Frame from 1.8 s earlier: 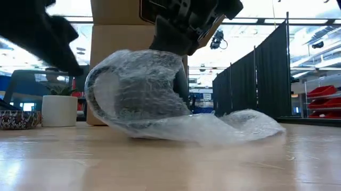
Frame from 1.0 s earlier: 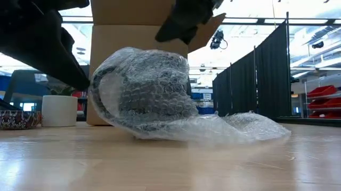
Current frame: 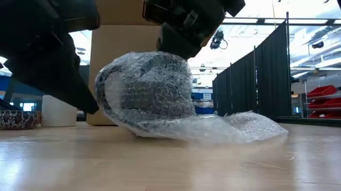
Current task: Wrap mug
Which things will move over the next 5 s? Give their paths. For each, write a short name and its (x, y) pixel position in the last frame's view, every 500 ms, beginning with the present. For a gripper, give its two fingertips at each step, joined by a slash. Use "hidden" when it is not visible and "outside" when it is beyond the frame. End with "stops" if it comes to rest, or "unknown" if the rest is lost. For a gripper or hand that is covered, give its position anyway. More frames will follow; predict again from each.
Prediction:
dark mug: (145, 95) (153, 96) (155, 96) (155, 96) (156, 96) (156, 96) (161, 93) (167, 91) (165, 92) (162, 93) (159, 94)
clear bubble wrap sheet: (178, 106) (181, 107) (182, 107) (183, 107) (185, 107) (188, 102) (182, 94) (176, 86) (171, 87) (167, 89) (164, 90)
left gripper: (93, 113)/(97, 109) (95, 112)/(100, 107) (105, 127)/(109, 122) (116, 141)/(121, 136) (126, 141)/(131, 137) (123, 136)/(128, 132) (117, 112)/(122, 108) (111, 89)/(116, 85) (126, 68)/(131, 64) (146, 47)/(151, 43) (161, 37)/(166, 33)
right gripper: (156, 73)/(173, 77) (194, 40)/(202, 36) (227, 76)/(234, 72) (247, 116)/(255, 114) (247, 117)/(260, 117) (242, 97)/(251, 98) (218, 63)/(228, 65) (194, 29)/(204, 33) (184, 20)/(193, 25) (178, 18)/(186, 24) (173, 16)/(180, 23)

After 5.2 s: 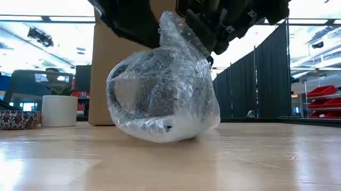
dark mug: (161, 94) (159, 94) (156, 94) (157, 94) (158, 94) (159, 94) (162, 93) (169, 92) (183, 91) (202, 93) (216, 91)
clear bubble wrap sheet: (165, 89) (164, 91) (163, 86) (165, 88) (167, 89) (166, 90) (169, 91) (174, 91) (186, 91) (205, 95) (221, 95)
left gripper: (159, 48)/(164, 44) (159, 49)/(163, 44) (153, 56)/(157, 51) (157, 53)/(161, 49) (162, 47)/(166, 42) (164, 42)/(168, 38) (149, 22)/(153, 18) (150, 21)/(155, 18) (175, 46)/(179, 42) (189, 54)/(193, 49) (222, 45)/(226, 41)
right gripper: (173, 18)/(180, 24) (174, 17)/(181, 23) (165, 20)/(180, 25) (183, 20)/(195, 25) (187, 36)/(199, 41) (162, 37)/(175, 41) (168, 46)/(184, 53) (184, 56)/(199, 63) (198, 64)/(209, 68) (210, 71)/(218, 72) (226, 68)/(234, 70)

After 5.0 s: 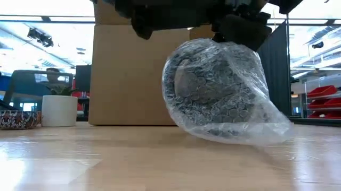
dark mug: (216, 91) (211, 92) (206, 93) (201, 93) (205, 91) (202, 93) (201, 93) (202, 94) (204, 94) stops
clear bubble wrap sheet: (221, 95) (217, 96) (210, 95) (203, 94) (205, 92) (203, 93) (201, 93) (201, 94) (204, 94) (207, 95) (208, 97)
left gripper: (222, 45)/(226, 41) (216, 57)/(221, 53) (209, 57)/(214, 53) (202, 56)/(208, 52) (154, 30)/(158, 26) (149, 64)/(152, 60) (145, 75)/(149, 71) stops
right gripper: (226, 68)/(234, 70) (219, 66)/(228, 67) (216, 62)/(224, 63) (212, 59)/(220, 60) (218, 77)/(225, 77) (209, 48)/(216, 47) (204, 64)/(212, 65) (210, 62)/(217, 61) (212, 60)/(218, 59) (214, 81)/(221, 81) (213, 70)/(220, 70)

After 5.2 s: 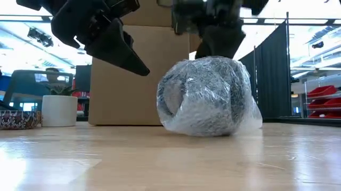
dark mug: (206, 95) (206, 96) (206, 96) (205, 97) (195, 96) (195, 96) (189, 98) (186, 99) (191, 99) (199, 98) (207, 97)
clear bubble wrap sheet: (208, 97) (208, 97) (207, 97) (207, 97) (195, 98) (196, 99) (191, 100) (187, 100) (194, 99) (203, 99) (216, 99)
left gripper: (145, 75)/(150, 72) (156, 85)/(160, 81) (167, 94)/(171, 90) (172, 98)/(175, 94) (172, 99)/(175, 94) (173, 97)/(177, 92) (159, 80)/(163, 77) (150, 104)/(154, 101) (160, 97)/(163, 92) (164, 95)/(167, 91) (178, 103)/(182, 99)
right gripper: (208, 74)/(216, 75) (213, 70)/(220, 70) (218, 65)/(224, 64) (220, 62)/(226, 62) (212, 80)/(218, 81) (205, 74)/(210, 74) (196, 80)/(202, 81) (194, 86)/(200, 86) (199, 89)/(205, 89) (207, 89)/(214, 89) (208, 85)/(215, 85)

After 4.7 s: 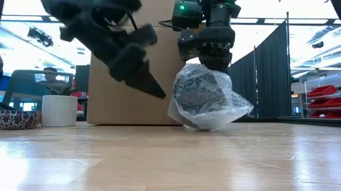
dark mug: (203, 97) (210, 98) (214, 98) (215, 97) (219, 98) stops
clear bubble wrap sheet: (206, 99) (222, 99) (228, 98) (232, 98) (234, 97) (232, 98) (232, 98) (234, 98) stops
left gripper: (163, 98)/(166, 95) (189, 107)/(193, 102) (184, 112)/(189, 107) (183, 114)/(188, 108) (183, 115)/(188, 109) (183, 115)/(188, 108) (180, 118)/(185, 110) (175, 118)/(181, 111) (169, 104)/(174, 98) (173, 75)/(177, 71) (180, 82)/(184, 77)
right gripper: (211, 89)/(217, 89) (207, 83)/(213, 83) (207, 75)/(213, 75) (213, 81)/(219, 81) (213, 73)/(219, 73) (205, 51)/(210, 50) (213, 63)/(218, 63) (210, 70)/(216, 69) (213, 53)/(218, 52) (236, 65)/(241, 64) (262, 89)/(269, 89)

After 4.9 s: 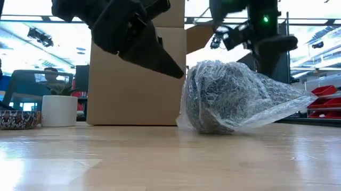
dark mug: (218, 98) (218, 98) (216, 97) (214, 97) (212, 96) (212, 96) (211, 96) (210, 96) (210, 96) (210, 96) (207, 95)
clear bubble wrap sheet: (236, 98) (236, 98) (233, 98) (230, 98) (226, 98) (226, 98) (224, 98) (216, 97) (228, 97) (236, 97) (246, 97)
left gripper: (180, 78)/(183, 74) (182, 97)/(186, 92) (166, 99)/(173, 95) (151, 101)/(160, 98) (136, 103)/(147, 101) (140, 86)/(148, 82) (142, 66)/(147, 61) (145, 35)/(150, 30) (171, 17)/(177, 14) (169, 78)/(174, 74) (159, 110)/(164, 107)
right gripper: (261, 84)/(267, 84) (267, 109)/(277, 110) (265, 100)/(274, 102) (263, 92)/(271, 93) (262, 83)/(267, 84) (301, 100)/(308, 103) (321, 110)/(328, 115) (283, 93)/(289, 98) (321, 74)/(329, 74) (330, 69)/(336, 70) (327, 55)/(334, 56)

